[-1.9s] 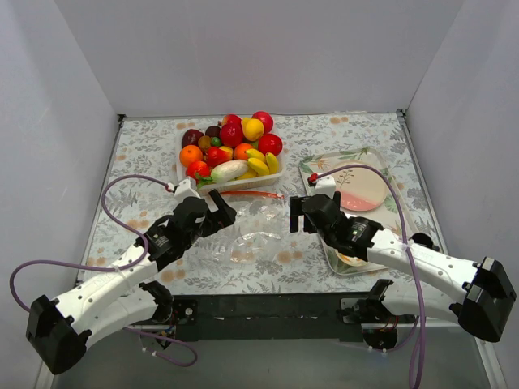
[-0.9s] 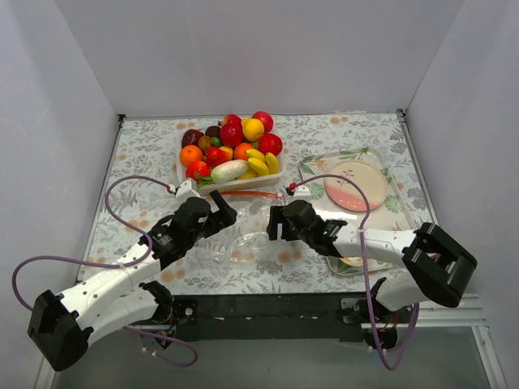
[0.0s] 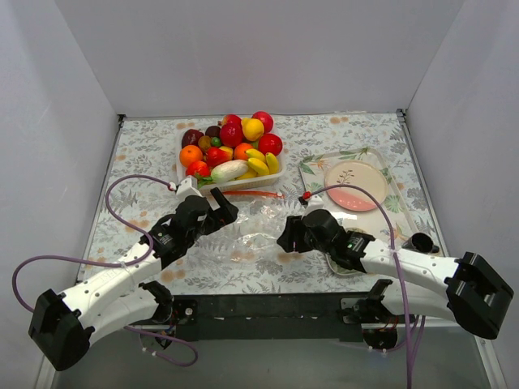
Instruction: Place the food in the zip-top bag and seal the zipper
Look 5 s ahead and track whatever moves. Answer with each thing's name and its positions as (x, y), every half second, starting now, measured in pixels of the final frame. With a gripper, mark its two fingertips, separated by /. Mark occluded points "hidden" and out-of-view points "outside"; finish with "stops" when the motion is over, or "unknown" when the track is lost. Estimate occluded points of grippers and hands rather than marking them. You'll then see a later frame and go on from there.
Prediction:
clear zip-top bag with orange zipper: (245, 227) (245, 227) (248, 227) (258, 227) (269, 227) (269, 228) (265, 230) (261, 232) (261, 232) (261, 232) (265, 234)
robot's left gripper: (215, 219)/(237, 208) (214, 219)/(237, 208) (214, 219)/(236, 208) (215, 221)/(236, 210) (218, 240)/(232, 232) (236, 243)/(244, 237) (248, 247)/(248, 247) (279, 259)/(286, 257) (214, 212)/(221, 206) (210, 211)/(211, 210) (223, 227)/(223, 227)
robot's right gripper: (277, 240)/(292, 238) (269, 255)/(285, 255) (273, 247)/(278, 248) (306, 229)/(306, 229) (319, 228)/(319, 228) (318, 231)/(318, 231) (316, 218)/(316, 218) (300, 200)/(311, 197) (306, 209)/(326, 204) (298, 241)/(317, 236) (294, 236)/(315, 233)

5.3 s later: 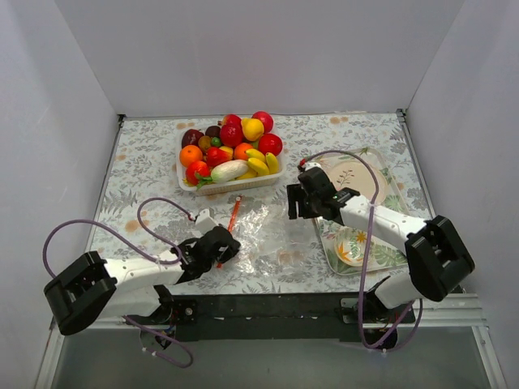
clear zip-top bag with orange zipper: (268, 236) (268, 237) (268, 238) (270, 239) (276, 241) (282, 243) (282, 243) (282, 243) (281, 240) (278, 235) (277, 235)
robot's left gripper: (239, 243)/(239, 243) (204, 236)/(219, 226) (177, 214)/(188, 196) (162, 209)/(172, 190) (187, 223)/(194, 212) (220, 235)/(226, 229) (205, 237)/(213, 227) (207, 239)/(215, 230) (223, 235)/(230, 228) (227, 227)/(233, 222) (232, 233)/(238, 229)
robot's right gripper: (289, 213)/(310, 210) (255, 212)/(274, 206) (230, 214)/(249, 211) (231, 218)/(246, 216) (242, 222)/(246, 221) (240, 216)/(244, 216) (242, 227)/(248, 226) (245, 227)/(245, 227) (239, 216)/(239, 216) stops

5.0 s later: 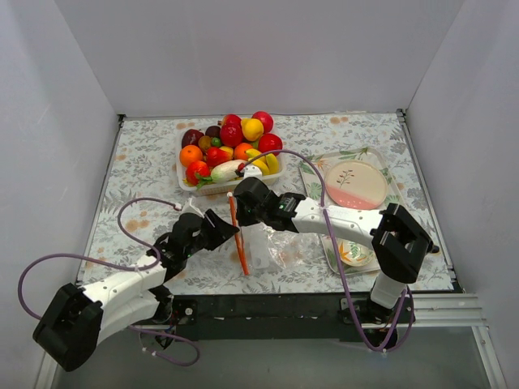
clear zip-top bag with orange zipper: (277, 235) (265, 232) (264, 231) (267, 230) (269, 227) (271, 222) (271, 220) (272, 220) stops
robot's left gripper: (232, 234)/(238, 230) (225, 210)/(225, 210) (227, 219)/(227, 219) (228, 220)/(228, 220) (224, 228)/(224, 228) (229, 225)/(235, 222) (206, 189)/(223, 176) (205, 163)/(220, 147) (210, 164)/(222, 146) (211, 167)/(223, 149) (213, 158)/(221, 145)
robot's right gripper: (238, 216)/(238, 216) (240, 212)/(246, 211) (232, 216)/(244, 212) (236, 219)/(242, 217) (258, 206)/(258, 206) (264, 202)/(264, 202) (262, 196)/(262, 196) (261, 199)/(261, 199) stops

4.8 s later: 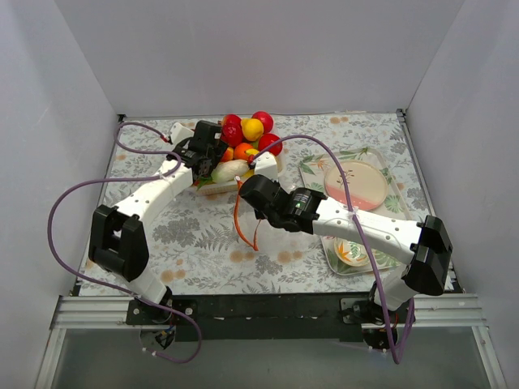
red and yellow pear: (221, 156) (215, 149) (215, 179) (251, 207) (296, 229) (300, 229) stops
robot's left gripper: (213, 160)/(221, 147) (210, 154)/(219, 142) (202, 186)/(213, 178) (231, 210)/(244, 204) (227, 198)/(249, 188) (219, 132)/(241, 117) (218, 132)/(240, 118) (218, 135)/(240, 127) (219, 132)/(239, 126) (221, 130)/(238, 125) (218, 123)/(235, 118)
robot's right gripper: (262, 201)/(262, 201) (262, 201)/(262, 201) (259, 199)/(259, 199) (254, 197)/(254, 197) (260, 196)/(260, 196) (279, 201)/(279, 201) (289, 205)/(289, 205) (290, 206)/(290, 206) (289, 207)/(289, 207) (288, 207)/(288, 207) (284, 208)/(284, 208)

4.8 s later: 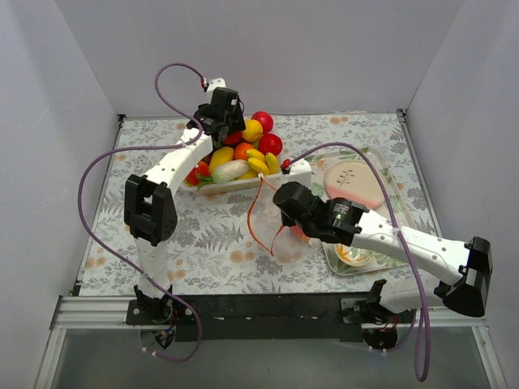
clear zip-top bag with orange zipper: (283, 222) (280, 221) (277, 219) (274, 217) (273, 216) (275, 214) (279, 216) stops
red apple: (230, 133) (223, 127) (217, 154) (228, 186) (239, 212) (273, 221) (289, 226) (291, 229) stops
robot's left gripper: (220, 127)/(237, 122) (212, 121)/(230, 116) (206, 149)/(224, 144) (213, 184)/(229, 179) (232, 201)/(253, 194) (227, 168)/(249, 160) (207, 145)/(224, 136) (211, 136)/(224, 129) (213, 144)/(226, 137) (218, 142)/(224, 139) (218, 137)/(225, 134)
robot's right gripper: (286, 207)/(286, 207) (279, 207)/(279, 207) (267, 202)/(267, 202) (258, 195)/(258, 195) (258, 194)/(258, 194) (265, 193)/(265, 193) (280, 196)/(280, 196) (283, 201)/(283, 201) stops

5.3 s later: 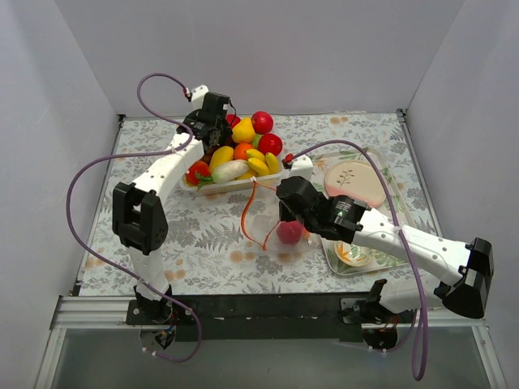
clear zip-top bag with orange zipper: (279, 218) (278, 218) (277, 217) (274, 214) (272, 211) (271, 208) (270, 201) (273, 199) (276, 201) (277, 204) (278, 206)
red and yellow pear: (300, 229) (300, 229) (299, 228) (297, 227) (295, 225) (294, 220) (289, 208) (287, 200) stops
red apple: (289, 232) (288, 232) (286, 232) (284, 228) (283, 225) (285, 228) (289, 224) (289, 218) (290, 214) (293, 214) (295, 214)
green cucumber: hidden hidden (215, 142) (217, 165) (231, 186) (250, 213) (261, 217) (268, 218) (272, 219) (275, 221) (277, 221)
robot's left gripper: (217, 133)/(224, 130) (212, 125)/(219, 122) (209, 141)/(216, 137) (208, 169)/(214, 167) (220, 185)/(226, 183) (237, 191)/(256, 184) (216, 134)/(240, 124) (203, 148)/(223, 141) (200, 138)/(219, 133) (199, 140)/(216, 137) (203, 139)/(215, 137)
robot's right gripper: (282, 203)/(282, 203) (280, 205)/(280, 205) (275, 200)/(275, 200) (268, 195)/(268, 195) (266, 189)/(266, 189) (268, 187)/(268, 187) (283, 179)/(283, 179) (284, 188)/(284, 188) (286, 192)/(286, 192) stops

